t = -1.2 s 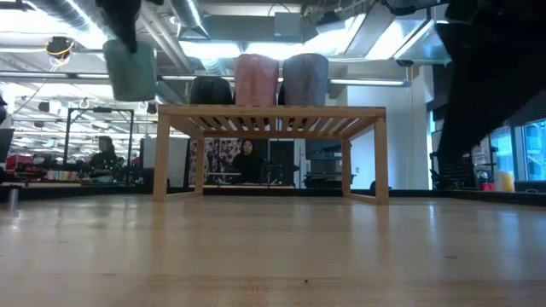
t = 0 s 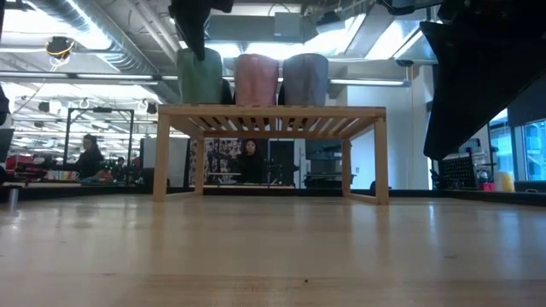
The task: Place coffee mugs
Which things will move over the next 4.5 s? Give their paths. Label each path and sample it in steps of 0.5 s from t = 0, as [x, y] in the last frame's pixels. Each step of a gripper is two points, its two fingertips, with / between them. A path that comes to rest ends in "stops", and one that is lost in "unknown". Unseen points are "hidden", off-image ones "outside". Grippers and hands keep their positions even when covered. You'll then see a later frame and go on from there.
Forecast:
robot's left gripper: [201, 60]/[201, 60] [202, 64]/[202, 63] [207, 66]/[207, 64] [204, 33]/[204, 28] outside outside [160, 7]/[160, 6] [138, 34]/[137, 33] [126, 51]/[125, 50] [135, 75]/[135, 74]
robot's right gripper: [429, 155]/[442, 149] [428, 154]/[441, 147] [432, 154]/[443, 146] [437, 149]/[450, 141] [357, 25]/[359, 28] outside [402, 7]/[402, 8] [429, 30]/[429, 31] [434, 25]/[434, 25] [433, 37]/[432, 37]

